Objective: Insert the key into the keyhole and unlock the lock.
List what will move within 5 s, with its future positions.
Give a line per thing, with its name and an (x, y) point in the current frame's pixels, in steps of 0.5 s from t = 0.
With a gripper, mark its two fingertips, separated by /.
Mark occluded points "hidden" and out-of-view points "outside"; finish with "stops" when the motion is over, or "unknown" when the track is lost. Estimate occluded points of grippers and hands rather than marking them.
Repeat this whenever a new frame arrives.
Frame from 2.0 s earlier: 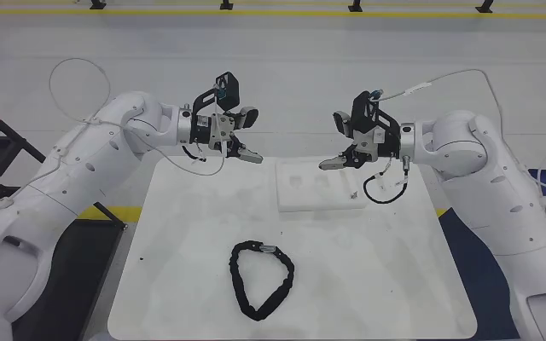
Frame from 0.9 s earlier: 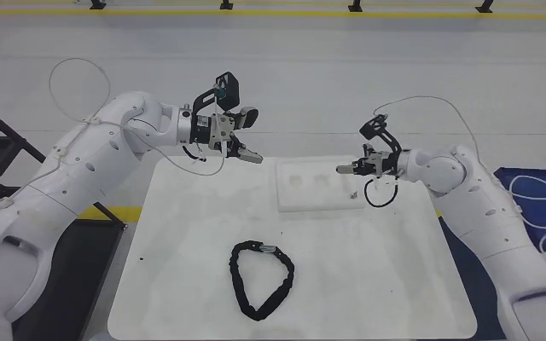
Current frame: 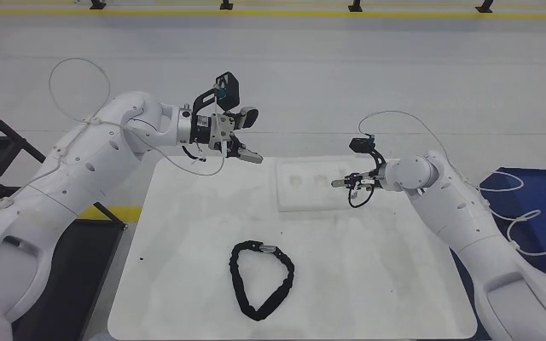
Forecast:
small silver key: (354, 196) (354, 196) (354, 196) hidden hidden (346, 187) (332, 186) (340, 180) (354, 174) stops
robot's left gripper: (256, 114)/(261, 162) (256, 114)/(261, 162) (256, 114)/(261, 162) (256, 114)/(261, 162) (256, 114)/(261, 162) (256, 114)/(261, 162) (256, 114)/(261, 162) (256, 114)/(261, 162) (256, 119)/(262, 166) (260, 176)/(258, 223) (265, 206)/(256, 253)
robot's right gripper: (331, 183)/(363, 182) (329, 193)/(365, 193) (332, 193)/(362, 195) (340, 197)/(354, 198) (348, 198)/(348, 198) (346, 188)/(346, 188) (328, 188)/(328, 188) (342, 181)/(342, 181) (354, 175)/(354, 175) stops

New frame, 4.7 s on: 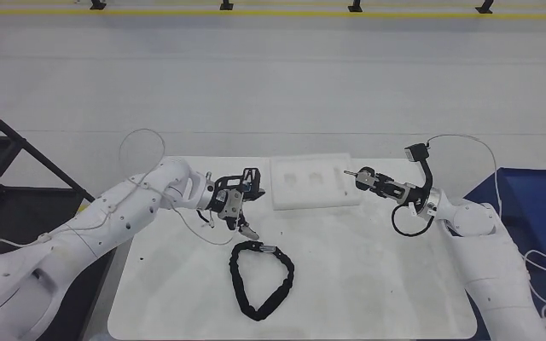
small silver key: (354, 174) (354, 174) (354, 174) (354, 174) (354, 174) (354, 174) (352, 177) (348, 186) (351, 202) stops
black sleeved chain lock: (262, 278) (262, 278) (262, 278) (262, 278) (262, 278) (262, 278) (266, 273) (276, 259) (290, 240) (303, 221) (305, 224)
robot's left gripper: (262, 192)/(257, 239) (263, 208)/(254, 255) (263, 208)/(254, 255) (265, 218)/(254, 265) (268, 225)/(253, 269) (269, 241)/(262, 259) (273, 244)/(272, 245) (285, 227)/(284, 229) (296, 218)/(296, 220) (310, 208)/(309, 209) (309, 207)/(308, 209)
robot's right gripper: (354, 175)/(354, 175) (354, 175)/(354, 175) (354, 175)/(354, 175) (354, 175)/(354, 175) (354, 175)/(354, 175) (354, 175)/(354, 175) (354, 175)/(354, 175) (349, 184)/(349, 184) (349, 205)/(349, 205) stops

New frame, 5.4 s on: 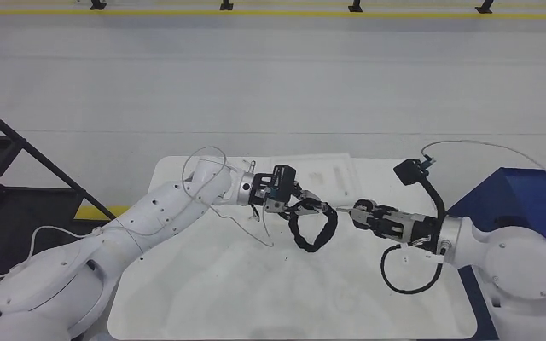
small silver key: (350, 211) (347, 217) (344, 215) (341, 214) (338, 214) (338, 213) (337, 213) (332, 200) (332, 201) (329, 203) (329, 209)
black sleeved chain lock: (312, 225) (317, 223) (318, 225) (316, 224) (313, 225) (310, 226) (306, 228) (302, 219) (302, 223) stops
robot's right gripper: (348, 211)/(349, 211) (345, 217)/(346, 216) (342, 214)/(343, 214) (341, 211)/(341, 211) (335, 210)/(336, 210) (327, 210)/(343, 208) (330, 253)/(354, 216) (329, 257)/(351, 217) (329, 260)/(345, 195) (320, 264)/(334, 200) (337, 249)/(349, 186)

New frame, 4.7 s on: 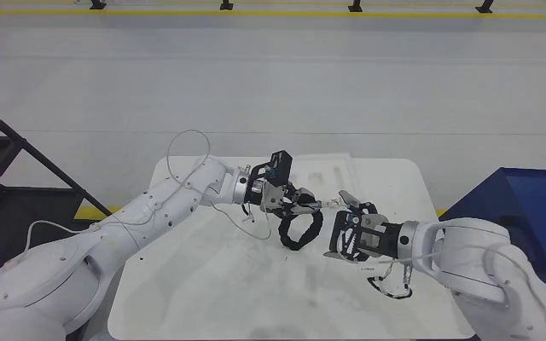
small silver key: (329, 204) (329, 212) (331, 216) (331, 217) (329, 217) (322, 221) (319, 240) (316, 259) (315, 267) stops
black sleeved chain lock: (300, 223) (300, 228) (301, 229) (302, 231) (312, 249) (307, 252) (306, 258) (304, 264) stops
robot's left gripper: (315, 204)/(314, 206) (314, 212)/(313, 214) (316, 215)/(315, 216) (318, 216)/(318, 218) (319, 216)/(318, 218) (306, 220)/(306, 221) (303, 241)/(302, 245) (294, 184)/(295, 227) (267, 120)/(270, 171) (266, 99)/(272, 150) (266, 99)/(272, 150)
robot's right gripper: (326, 258)/(340, 194) (336, 241)/(343, 193) (331, 221)/(334, 206) (330, 217)/(330, 216) (330, 215)/(332, 211) (338, 232)/(364, 182) (344, 225)/(370, 178) (343, 209)/(364, 162) (341, 181)/(352, 133) (340, 162)/(350, 112) (340, 162)/(350, 112)

